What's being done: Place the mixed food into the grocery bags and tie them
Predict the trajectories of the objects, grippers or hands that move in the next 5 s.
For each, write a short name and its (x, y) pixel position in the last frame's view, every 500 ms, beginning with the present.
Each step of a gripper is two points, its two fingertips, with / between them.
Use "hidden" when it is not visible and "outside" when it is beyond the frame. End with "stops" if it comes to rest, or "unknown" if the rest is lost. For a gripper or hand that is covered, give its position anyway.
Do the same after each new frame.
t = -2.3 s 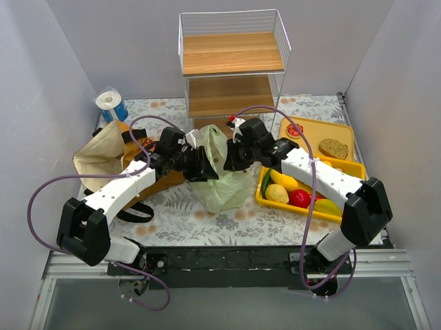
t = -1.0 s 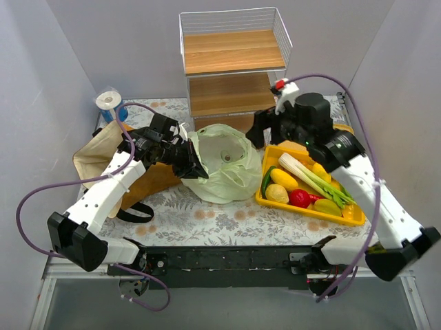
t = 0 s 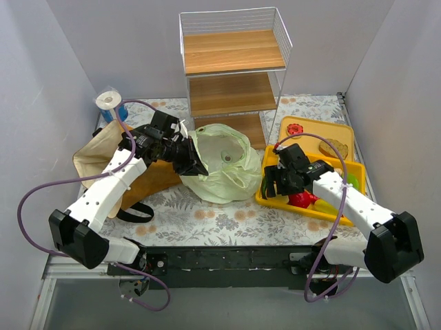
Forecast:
yellow lemon: (276, 194) (277, 193) hidden (218, 151) (218, 168) (217, 166) (216, 164) stops
round red fruit: (300, 199) (300, 199) (300, 199) (300, 199) (300, 199) (300, 199) (300, 199) (288, 193) (255, 178) (221, 162) (214, 176)
long yellow mango: hidden hidden (285, 183) (285, 183) (285, 183) (285, 183) (285, 183) (285, 184) (286, 188) (287, 191) (290, 190)
robot's right gripper: (268, 195)/(286, 192) (269, 197)/(286, 194) (272, 191)/(287, 187) (239, 148)/(252, 140) (213, 160)/(230, 149) (271, 175)/(295, 174) (293, 202)/(317, 203) (290, 201)/(307, 201) (257, 151)/(272, 147) (211, 156)/(229, 148) (254, 163)/(276, 158)

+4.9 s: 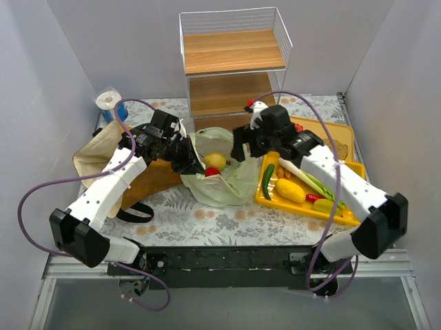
long yellow mango: (290, 190) (291, 190) (291, 189) (287, 187) (287, 188) (286, 188) (286, 189) (268, 173) (235, 151) (228, 166) (234, 168)
robot's right gripper: (232, 154)/(252, 147) (277, 190)/(297, 185) (276, 191)/(296, 186) (276, 186)/(293, 174) (274, 184)/(293, 175) (276, 177)/(295, 187) (284, 185)/(299, 196) (281, 161)/(293, 169) (224, 150)/(238, 149) (218, 157)/(238, 149) (273, 168)/(285, 169)

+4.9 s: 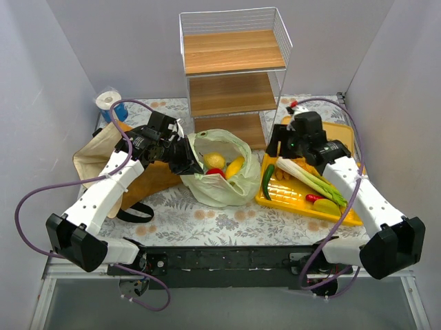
dark green chili pepper: (267, 182) (267, 182) (265, 182) (271, 170) (229, 170) (210, 162) (210, 156) (209, 152) stops
robot's right gripper: (265, 150)/(280, 151) (269, 190)/(279, 191) (261, 193)/(267, 193) (271, 177)/(273, 177) (231, 181)/(232, 180) (211, 167)/(213, 165) (236, 178)/(249, 166) (293, 158)/(310, 159) (310, 169)/(327, 175) (325, 130)/(342, 134) (318, 148)/(336, 149)

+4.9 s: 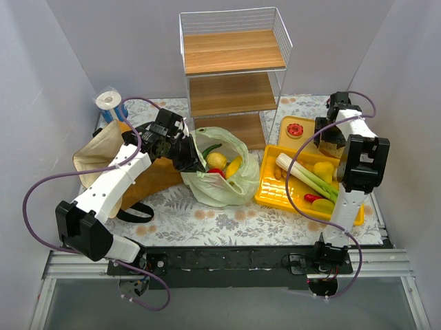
brown bread slice: (332, 148) (333, 149) (274, 162) (223, 170) (208, 153) (227, 159) (234, 160) (230, 162) stops
robot's left gripper: (204, 171)/(205, 170) (203, 171)/(204, 170) (204, 168)/(205, 167) (203, 164)/(204, 164) (198, 162)/(199, 161) (197, 162)/(198, 162) (201, 158)/(204, 157) (170, 150)/(193, 143) (176, 133)/(200, 131) (187, 127)/(209, 128) (189, 130)/(211, 131)
robot's right gripper: (319, 147)/(337, 148) (328, 152)/(328, 152) (295, 125)/(295, 125) (215, 175)/(215, 175) (205, 156)/(205, 156) (227, 164)/(228, 164) (215, 163)/(229, 147) (205, 163)/(215, 145) (220, 169)/(234, 153) (230, 177)/(241, 165) (231, 173)/(239, 164)

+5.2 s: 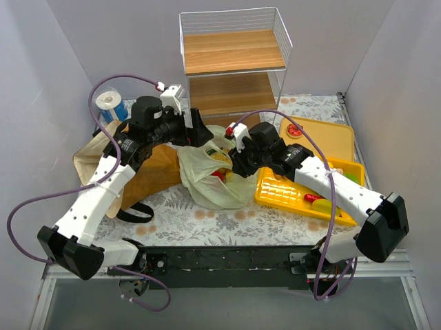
light green plastic bag: (217, 169) (217, 170) (218, 169) (219, 170) (221, 170) (221, 170) (222, 172) (223, 175) (223, 175) (221, 179) (220, 184)
long yellow mango: (232, 173) (232, 174) (233, 174) (234, 174) (234, 175) (234, 175) (234, 176) (236, 177) (239, 178) (237, 180) hidden
brown bread slice: (227, 160) (227, 161) (231, 163) (233, 165) (234, 166) (234, 166) hidden (236, 171) (234, 167) (229, 166) hidden
robot's left gripper: (192, 132)/(213, 135) (211, 134)/(230, 142) (221, 130)/(236, 141) (234, 132)/(243, 146) (239, 141)/(247, 154) (237, 134)/(248, 149) (250, 151)/(257, 167) (247, 163)/(252, 171) (243, 157)/(244, 157) (220, 167)/(221, 167) (216, 175)/(217, 175)
robot's right gripper: (233, 170)/(237, 164) (234, 160)/(234, 160) (236, 153)/(236, 153) (242, 148)/(242, 148) (247, 147)/(247, 147) (247, 148)/(247, 148) (246, 142)/(246, 142) (246, 141)/(246, 141) (244, 138)/(249, 133) (241, 167)/(249, 160) (236, 190)/(241, 184)

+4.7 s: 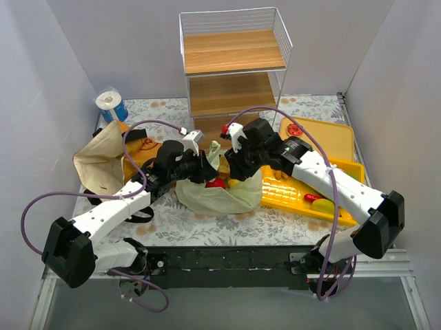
light green plastic bag: (220, 183) (221, 185) (221, 185) (216, 171) (219, 190) (218, 189) (217, 189) (217, 192) stops
round red fruit: (216, 186) (216, 187) (216, 187) hidden (216, 206) stops
brown bread slice: (227, 167) hidden hidden hidden hidden hidden (223, 183) (229, 185) (228, 184) (227, 184) hidden
robot's left gripper: (218, 173)/(219, 174) (215, 176)/(216, 177) (214, 176)/(215, 176) (207, 150)/(208, 150) (196, 163)/(197, 163) (206, 164)/(207, 164) (216, 172)/(217, 172) (223, 185)/(223, 185) (225, 184)/(228, 186) (220, 184)/(228, 191) (217, 185)/(225, 196)
robot's right gripper: (231, 176)/(236, 170) (236, 200)/(244, 189) (248, 201)/(249, 200) (247, 133)/(247, 133) (274, 162)/(274, 162) (267, 148)/(267, 148) (249, 172)/(249, 172) (243, 178)/(243, 178) (237, 181)/(237, 181) stops

